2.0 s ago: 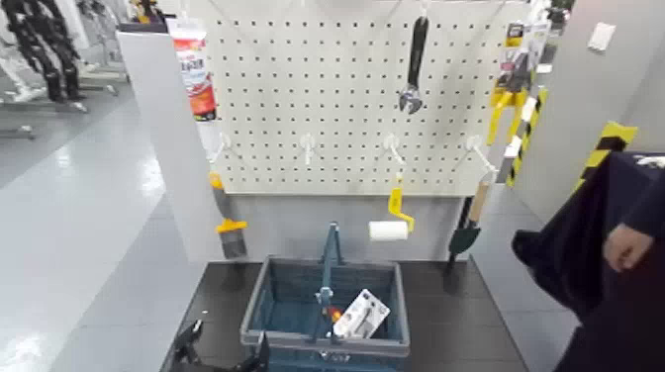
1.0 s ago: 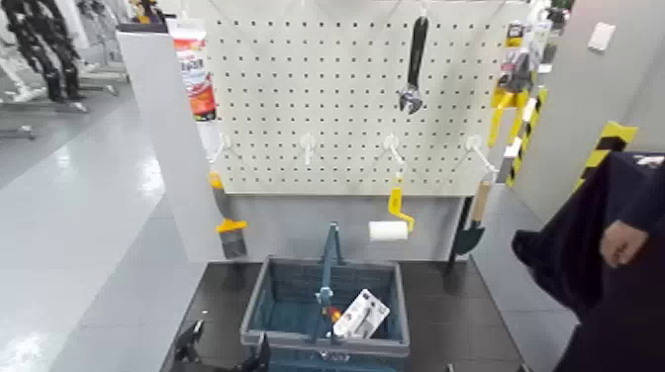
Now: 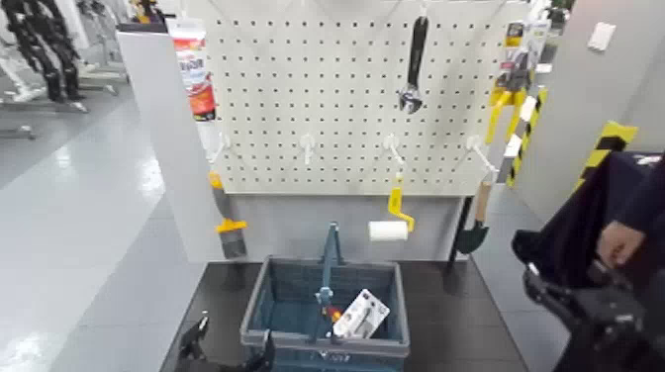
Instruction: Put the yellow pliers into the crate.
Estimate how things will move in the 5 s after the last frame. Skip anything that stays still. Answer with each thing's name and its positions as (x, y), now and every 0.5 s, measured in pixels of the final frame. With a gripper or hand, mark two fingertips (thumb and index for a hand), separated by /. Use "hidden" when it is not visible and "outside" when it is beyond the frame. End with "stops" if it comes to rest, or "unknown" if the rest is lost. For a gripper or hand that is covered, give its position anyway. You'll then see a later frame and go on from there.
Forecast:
yellow pliers on packaging card: (514, 77) (514, 77) (514, 77) (514, 77) (514, 77) (514, 77) (514, 77) (514, 76) (516, 73) (516, 67) (511, 60)
robot's left gripper: (207, 327)/(268, 337) (212, 322)/(271, 333) (214, 317)/(274, 328) (217, 312)/(276, 324) (220, 310)/(279, 322) (224, 308)/(282, 320) stops
robot's right gripper: (527, 276)/(592, 270) (542, 223)/(603, 213) (550, 177)/(604, 165) (548, 139)/(594, 127) (539, 112)/(576, 101) (525, 95)/(551, 83) (509, 90)/(530, 77) (495, 82)/(507, 74) (493, 75)/(494, 75) (493, 71)/(494, 70) (497, 55)/(498, 54)

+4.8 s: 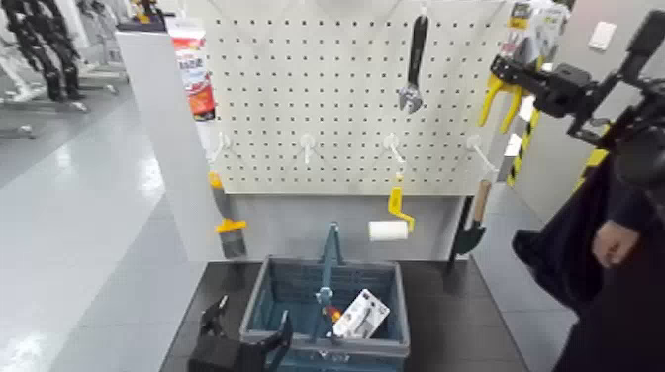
yellow pliers on packaging card: (516, 61) (503, 59) (477, 71) (434, 107) (395, 150) (373, 196) (368, 232) (371, 253) (377, 266) (370, 294) (367, 304)
robot's right gripper: (494, 64)/(495, 63) (489, 53)/(490, 51) (452, 73)/(453, 72) (410, 106)/(411, 105) (370, 152)/(371, 151) (351, 200)/(352, 199) (347, 237)/(347, 236) (355, 260)/(356, 258) (360, 268)/(361, 267) (360, 276)/(370, 265) (366, 280)/(381, 260)

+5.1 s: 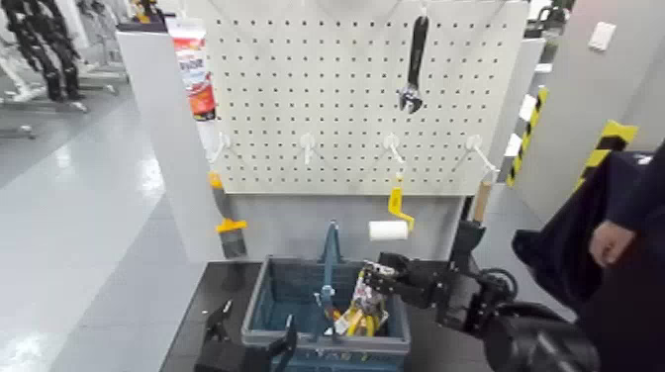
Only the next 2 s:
human hand: (610, 262)/(600, 264) (604, 258)/(594, 261) (587, 248)/(579, 251) (480, 282)/(478, 288) (372, 316)/(377, 324)
robot's left gripper: (232, 310)/(290, 323) (231, 311)/(289, 324) (226, 314)/(284, 327) (218, 318)/(278, 329) (215, 319)/(275, 329)
robot's right gripper: (367, 277)/(383, 257) (394, 265)/(423, 247) (421, 312)/(470, 300) (458, 369)/(524, 359) outside

